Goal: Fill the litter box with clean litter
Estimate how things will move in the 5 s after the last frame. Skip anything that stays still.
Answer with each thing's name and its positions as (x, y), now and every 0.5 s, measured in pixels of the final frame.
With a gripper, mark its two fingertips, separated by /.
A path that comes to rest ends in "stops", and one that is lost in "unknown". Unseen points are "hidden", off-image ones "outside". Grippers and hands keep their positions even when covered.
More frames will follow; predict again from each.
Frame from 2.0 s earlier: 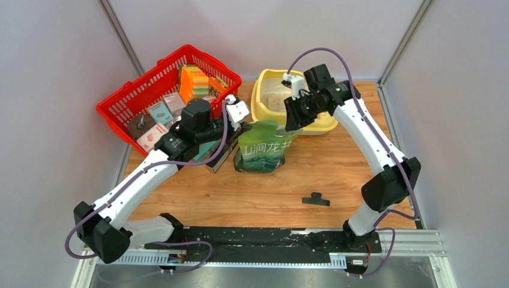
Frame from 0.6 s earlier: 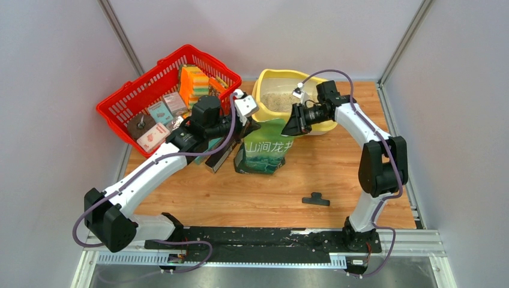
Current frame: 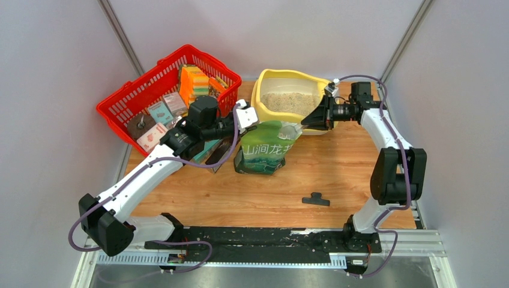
clear plastic scoop: (296, 128) (300, 129) (303, 130) (304, 127) (305, 119) (307, 107) (307, 92) (293, 85) (290, 78) (299, 81) (303, 80)
robot's left gripper: (256, 127)/(256, 127) (256, 128)/(256, 128) (256, 129)/(256, 129) (255, 129)/(255, 129) (256, 125)/(256, 125) (261, 116)/(261, 116) (263, 112)/(263, 112) (263, 113)/(263, 113) (261, 115)/(261, 115) (258, 121)/(258, 121) (255, 124)/(255, 124)
robot's right gripper: (302, 122)/(302, 125) (313, 119)/(313, 122) (319, 122)/(318, 125) (321, 118)/(321, 121) (324, 113)/(323, 116) (325, 101)/(324, 105) (325, 85)/(325, 88) (306, 78)/(306, 81) (302, 73)/(305, 75) (306, 73)/(309, 73) (311, 74)/(315, 73)

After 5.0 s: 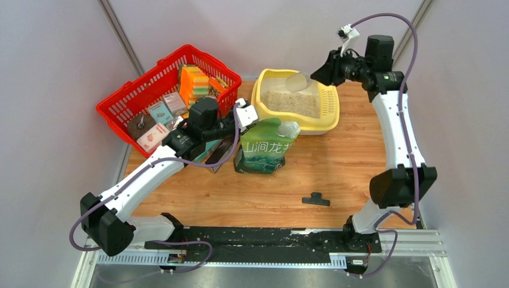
clear plastic scoop: (303, 80) (298, 105) (293, 126) (286, 131) (279, 136) (278, 135) (286, 129) (294, 125) (299, 123) (303, 122) (304, 120)
robot's right gripper: (312, 76)/(315, 75) (315, 112)/(317, 109) (295, 124)/(297, 120) (288, 124)/(292, 123) (277, 136)/(281, 135) (276, 134)/(279, 134) (289, 123)/(291, 126) (302, 115)/(303, 118) (312, 114)/(312, 117) (320, 112)/(319, 115) (321, 111)/(321, 114)

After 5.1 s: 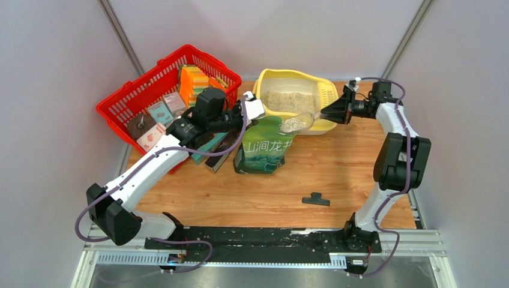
clear plastic scoop: (305, 120) (306, 115) (310, 102) (314, 89) (308, 82) (300, 78) (302, 78) (303, 107) (291, 124) (282, 133) (277, 138)
robot's right gripper: (321, 111)/(321, 114) (324, 107)/(323, 110) (328, 95)/(327, 98) (331, 85)/(331, 87) (324, 75)/(325, 77) (310, 70)/(313, 71) (310, 72)/(314, 71) (315, 97)/(317, 93) (294, 119)/(296, 116) (280, 128)/(284, 126) (273, 135)/(277, 134)

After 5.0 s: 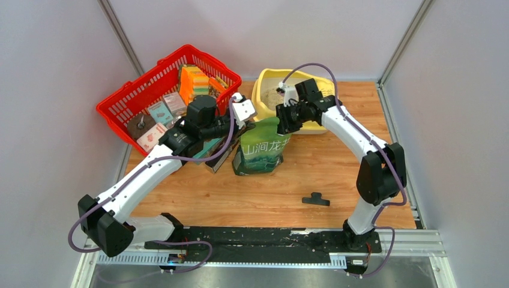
clear plastic scoop: (277, 138) (288, 129) (295, 125) (301, 123) (302, 121) (308, 110) (311, 100) (314, 86) (310, 79) (359, 119) (348, 162)
robot's left gripper: (255, 125)/(255, 125) (257, 125)/(257, 125) (256, 125)/(256, 125) (256, 125)/(256, 125) (256, 124)/(256, 124) (257, 121)/(257, 121) (260, 118)/(260, 118) (261, 118)/(261, 118) (258, 123)/(258, 123) (259, 134)/(259, 134) (259, 137)/(259, 137)
robot's right gripper: (274, 135)/(278, 134) (291, 125)/(293, 126) (308, 114)/(308, 117) (317, 112)/(317, 115) (321, 109)/(320, 112) (325, 101)/(324, 104) (329, 89)/(328, 93) (330, 75)/(331, 77) (321, 71)/(325, 70) (372, 98)/(378, 98) (349, 158)/(352, 160)

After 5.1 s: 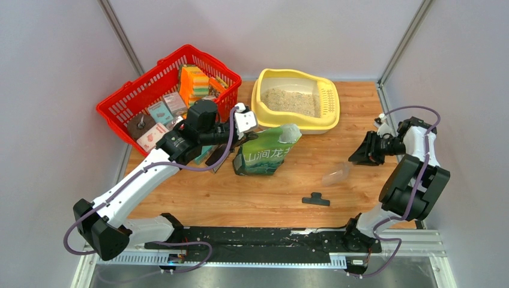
robot's left gripper: (258, 137)/(258, 137) (257, 138)/(257, 138) (254, 142)/(254, 142) (253, 143)/(253, 143) (259, 141)/(259, 141) (264, 137)/(264, 137) (259, 139)/(259, 139) (258, 139)/(258, 139) (256, 139)/(256, 139) (253, 91)/(256, 98) (266, 117)/(266, 117)
robot's right gripper: (349, 159)/(353, 161) (343, 144)/(361, 143) (298, 129)/(311, 125) (290, 137)/(292, 137) (305, 138)/(305, 138) (313, 141)/(323, 135) (303, 164)/(309, 151) (292, 160)/(295, 149) (287, 154)/(288, 151) stops

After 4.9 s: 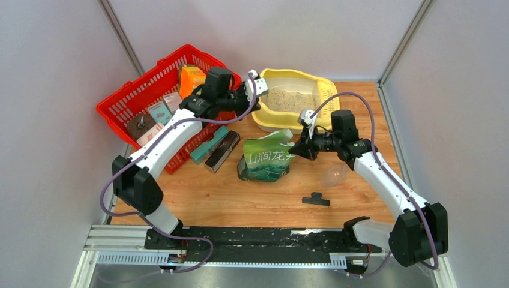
robot's left gripper: (261, 108)/(261, 108) (279, 124)/(279, 124) (290, 131)/(290, 131) (295, 137)/(295, 137) (295, 137)/(295, 137) (294, 136)/(294, 136) (294, 135)/(294, 135) (293, 135)/(293, 135) (293, 135)/(293, 135) stops
robot's right gripper: (288, 151)/(288, 151) (287, 151)/(287, 151) (288, 150)/(288, 150) (288, 149)/(288, 149) (291, 149)/(292, 146) (292, 152)/(295, 145) (293, 149)/(298, 138) (291, 148)/(296, 135) (288, 149)/(290, 139) (287, 148)/(289, 142) (285, 145)/(286, 140)

